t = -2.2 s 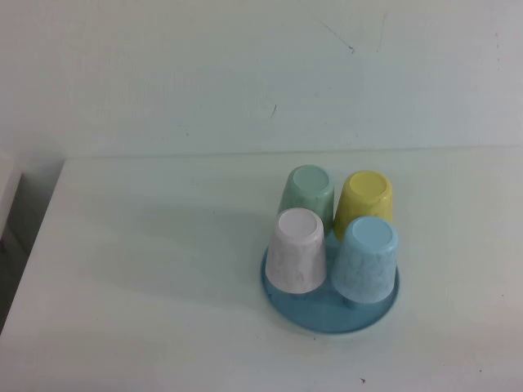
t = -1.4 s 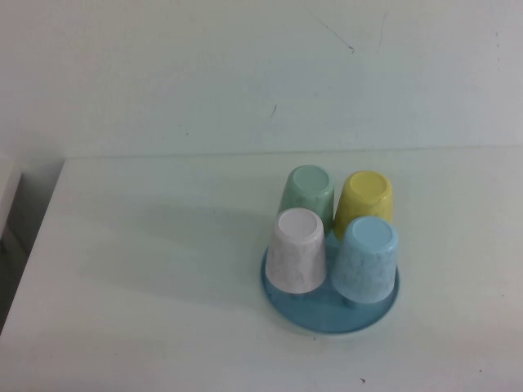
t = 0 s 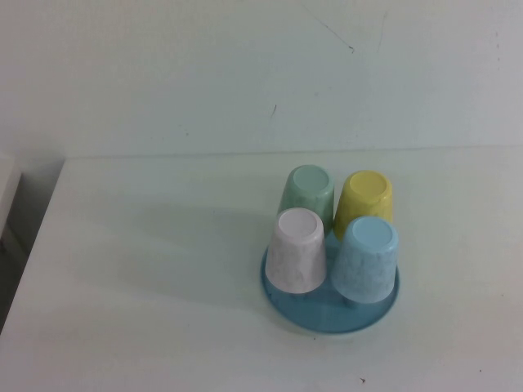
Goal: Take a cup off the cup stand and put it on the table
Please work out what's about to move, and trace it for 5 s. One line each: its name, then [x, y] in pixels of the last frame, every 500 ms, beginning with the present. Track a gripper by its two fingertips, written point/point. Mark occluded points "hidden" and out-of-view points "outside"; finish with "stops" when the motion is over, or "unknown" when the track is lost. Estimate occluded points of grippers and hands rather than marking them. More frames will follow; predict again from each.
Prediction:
light blue cup: [364, 260] [364, 260] [364, 260] [364, 260] [364, 260] [362, 261] [359, 214] [356, 168] [345, 126] [326, 103] [334, 86]
robot's left gripper: outside outside [31, 265]/[31, 265] [135, 267]/[135, 267] [209, 271]/[209, 271] [211, 269]/[211, 269] [212, 267]/[212, 267] [218, 247]/[219, 247] [246, 212]/[272, 208] [268, 165]/[310, 151] [213, 123]/[254, 96]
robot's right gripper: outside outside outside [445, 249]/[445, 249] [372, 238]/[388, 206] [356, 261]/[378, 226] [358, 260]/[374, 231] [367, 235]/[380, 204] [355, 105]/[379, 77] [317, 69]/[345, 57] [389, 51]/[402, 59]

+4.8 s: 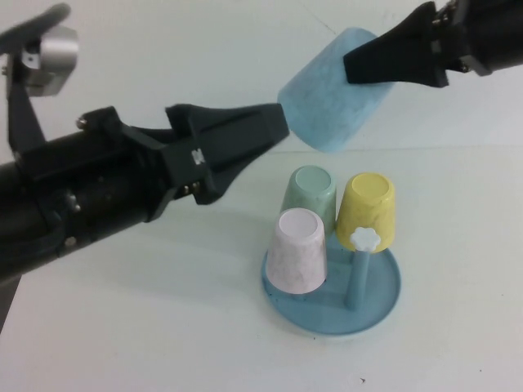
light blue cup: [335, 90] [333, 81] [276, 110] [270, 130] [263, 150] [204, 171] [209, 219] [218, 244] [222, 252] stops
robot's left gripper: [239, 137]/[282, 121] [244, 147]/[283, 118] [258, 149]/[285, 131] [277, 144]/[282, 142] [276, 159]/[277, 159] [208, 159]/[208, 159] [232, 229]/[233, 229] [232, 257]/[233, 258] [225, 252]/[243, 261] [220, 176]/[236, 183] outside
robot's right gripper: [354, 66]/[377, 61] [374, 47]/[373, 66] [321, 73]/[321, 87] [316, 65]/[315, 78] [392, 60]/[394, 69] [499, 207]/[499, 206] outside outside outside outside outside

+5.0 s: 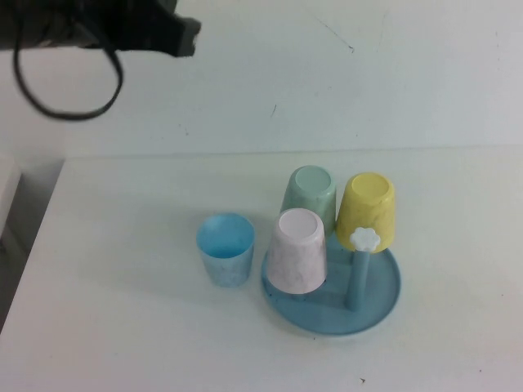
robot's left gripper: outside [136, 166]/[136, 166] [137, 182]/[138, 182] [54, 256]/[54, 256] outside outside stops

